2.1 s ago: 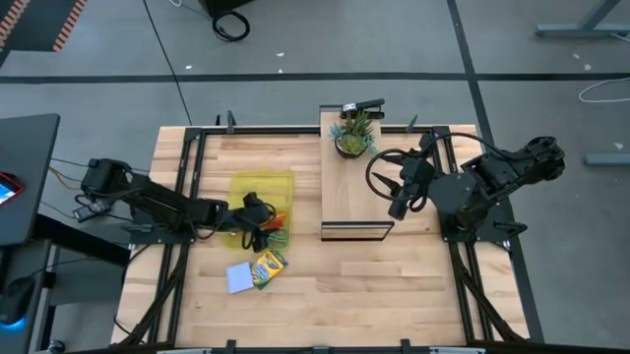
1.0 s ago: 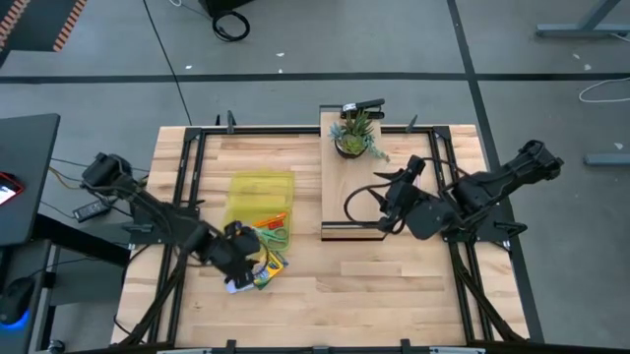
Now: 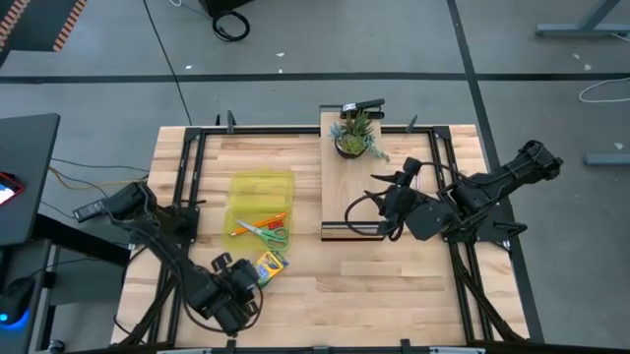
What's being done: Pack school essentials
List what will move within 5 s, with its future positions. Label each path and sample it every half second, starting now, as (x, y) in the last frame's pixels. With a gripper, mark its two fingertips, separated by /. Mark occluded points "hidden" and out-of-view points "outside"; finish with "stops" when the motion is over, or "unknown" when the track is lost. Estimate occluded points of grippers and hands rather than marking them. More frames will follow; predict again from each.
lavender sticky note pad: hidden hidden hidden (239, 277) (239, 277) hidden hidden hidden hidden hidden (254, 292)
robot's left gripper: (245, 277)/(251, 288) (251, 257)/(255, 275) (251, 235)/(248, 246) (256, 232)/(259, 239) (254, 261)/(259, 271) (252, 271)/(265, 286) (253, 265)/(268, 288) (254, 262)/(271, 282) (253, 261)/(270, 280) (256, 260)/(273, 279) (259, 260)/(275, 277)
robot's right gripper: (366, 191)/(372, 176) (357, 190)/(359, 176) (356, 138)/(360, 125) (365, 94)/(371, 85) (367, 101)/(373, 93) (364, 110)/(368, 101) (363, 128)/(365, 118) stops

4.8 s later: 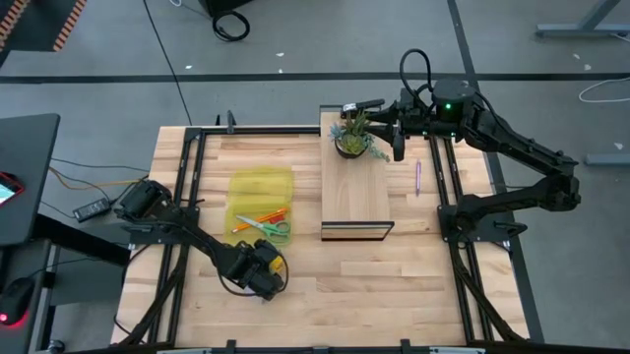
yellow crayon box: (269, 267) (269, 267) (269, 267) (267, 256) (267, 234) (270, 222) (269, 224) (269, 227) (270, 229) (269, 227) (267, 224)
robot's left gripper: (258, 259)/(275, 277) (261, 264)/(275, 279) (264, 268)/(271, 276) (266, 270)/(269, 274) (262, 242)/(264, 246) (264, 225)/(265, 230) (265, 228)/(266, 232) (266, 228)/(266, 235) (266, 222)/(267, 233) (258, 215)/(259, 230) (253, 214)/(253, 227)

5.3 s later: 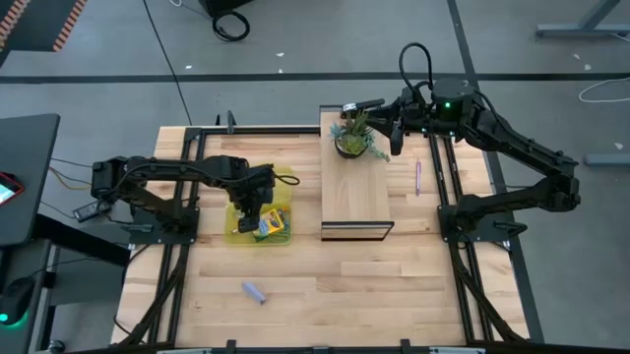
robot's left gripper: (255, 210)/(256, 225) (252, 209)/(253, 224) (250, 210)/(251, 223) (245, 213)/(246, 225) (252, 230)/(251, 242) (251, 269)/(243, 284) (255, 282)/(248, 297) (254, 287)/(249, 296) (246, 290)/(246, 291) (239, 267)/(239, 267) (242, 242)/(242, 242)

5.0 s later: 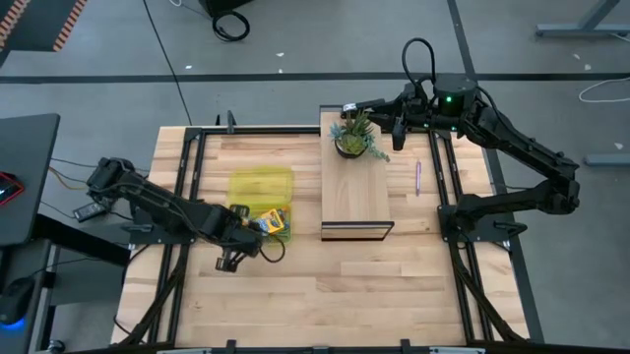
robot's left gripper: (242, 242)/(242, 242) (237, 230)/(237, 231) (242, 214)/(242, 214) (244, 223)/(244, 223) (232, 220)/(232, 221) (233, 225)/(233, 225) (245, 217)/(245, 217) (237, 225)/(237, 225) (235, 232)/(235, 232) (239, 229)/(239, 229) (242, 225)/(242, 225)

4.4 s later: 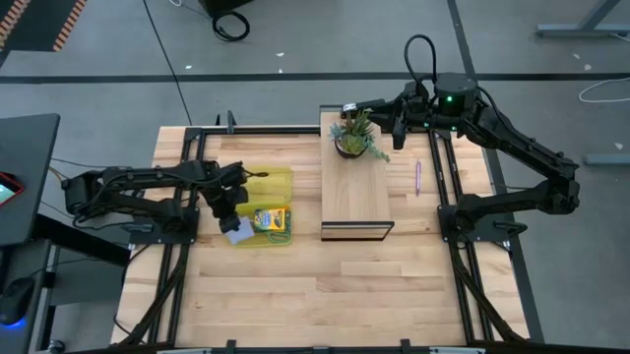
robot's left gripper: (238, 229)/(238, 230) (242, 227)/(242, 227) (238, 219)/(238, 219) (238, 220)/(238, 220) (240, 217)/(240, 218) (246, 219)/(247, 223) (246, 228)/(250, 242) (255, 229)/(258, 242) (263, 214)/(265, 219) (262, 198)/(263, 200) (262, 199)/(263, 200)
robot's right gripper: (367, 117)/(370, 109) (367, 117)/(370, 109) (367, 117)/(370, 109) (367, 118)/(370, 110) (367, 118)/(370, 110) (367, 119)/(369, 111) (367, 121)/(369, 113) (372, 127)/(375, 119) (393, 112)/(398, 106) (413, 104)/(421, 101) (415, 107)/(422, 104)

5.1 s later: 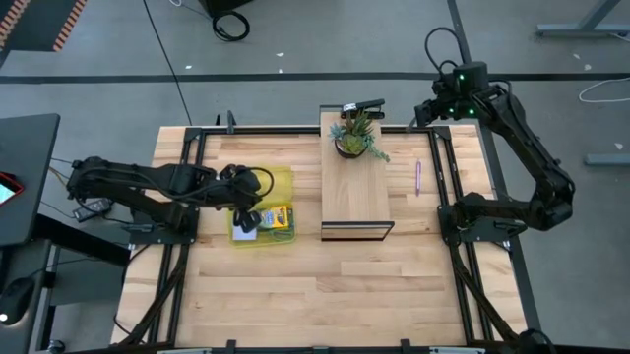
purple pen: (418, 178) (418, 178) (418, 178) (418, 178) (418, 178) (418, 178) (418, 178) (418, 178) (417, 178) (416, 174) (409, 152)
robot's left gripper: (261, 198)/(262, 200) (253, 194)/(253, 194) (251, 192)/(251, 193) (249, 192)/(249, 193) (249, 192)/(249, 193) (249, 192)/(249, 193) (249, 192)/(249, 193) (249, 192)/(249, 193) (249, 193)/(249, 193) (249, 192)/(249, 193) (258, 190)/(258, 191)
robot's right gripper: (414, 109)/(421, 105) (410, 116)/(417, 114) (408, 128)/(413, 127) (405, 141)/(411, 140) (404, 158)/(408, 157) (409, 174)/(414, 173) (416, 186)/(421, 185) (416, 188)/(422, 188) (415, 189)/(418, 188) (415, 185)/(417, 184) (407, 167)/(410, 167)

